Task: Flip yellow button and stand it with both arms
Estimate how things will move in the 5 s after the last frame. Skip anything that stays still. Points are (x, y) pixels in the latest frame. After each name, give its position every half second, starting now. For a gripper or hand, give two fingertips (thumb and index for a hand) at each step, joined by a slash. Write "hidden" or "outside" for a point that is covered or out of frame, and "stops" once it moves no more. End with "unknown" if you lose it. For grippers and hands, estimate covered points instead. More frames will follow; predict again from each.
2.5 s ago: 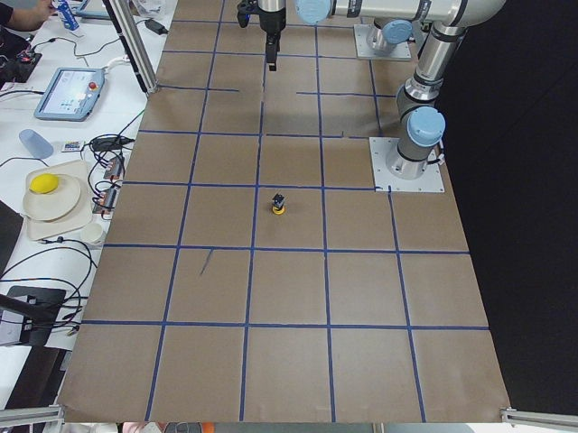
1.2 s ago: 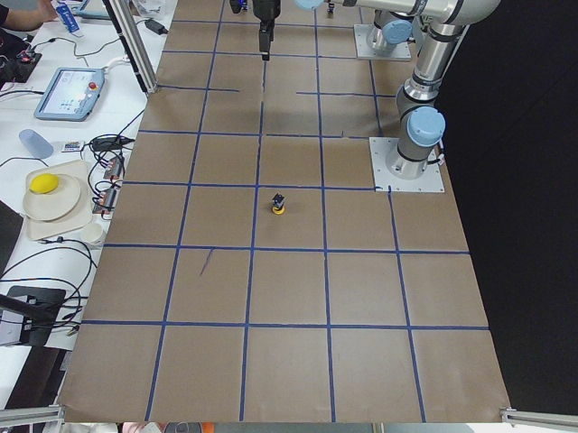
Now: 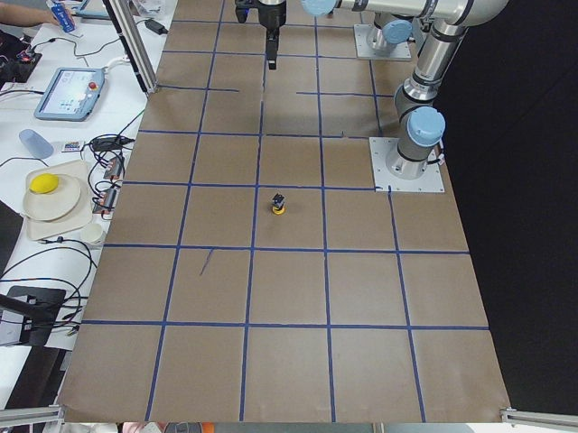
yellow and black push button: (278, 204) (278, 204) (278, 204) (278, 204) (278, 204) (278, 204) (278, 204) (278, 204) (277, 204) (275, 189) (272, 165)
robot's left gripper: (272, 70)/(274, 53) (276, 79)/(280, 61) (274, 99)/(282, 80) (267, 134)/(278, 114) (270, 161)/(283, 142) (272, 189)/(286, 170) (264, 202)/(279, 184) (270, 213)/(286, 195) (276, 212)/(285, 202) (273, 206)/(280, 199) (270, 169)/(278, 162)

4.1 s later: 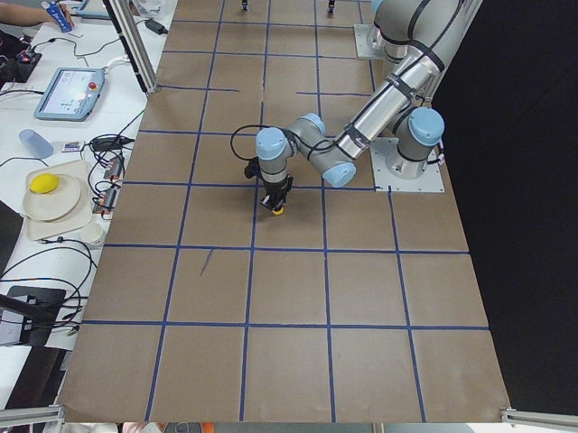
yellow and black push button: (277, 204) (274, 184) (274, 148) (279, 84) (285, 19) hidden hidden hidden hidden hidden hidden
human hand: (59, 18)/(73, 23) (59, 19)/(73, 15) (59, 19)/(71, 11) (58, 18)/(64, 10) (58, 17)/(57, 9) stops
robot's left gripper: (276, 211)/(283, 203) (272, 201)/(280, 194) (269, 154)/(277, 146) (276, 91)/(280, 80) (284, 35)/(285, 23) outside outside outside outside stops

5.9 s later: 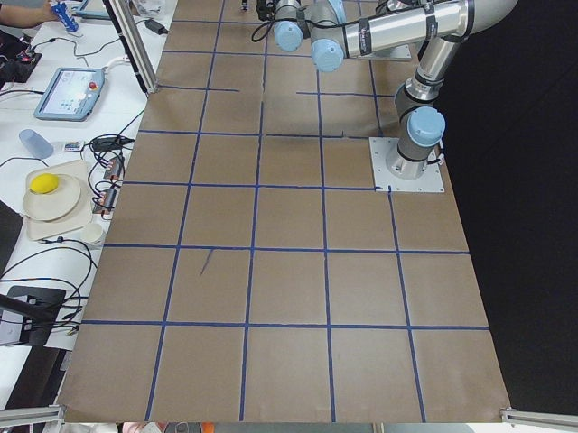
robot's left gripper: outside outside outside (289, 9)/outside (289, 45)/(291, 18) (282, 72)/(287, 49) (274, 77)/(280, 59) stops

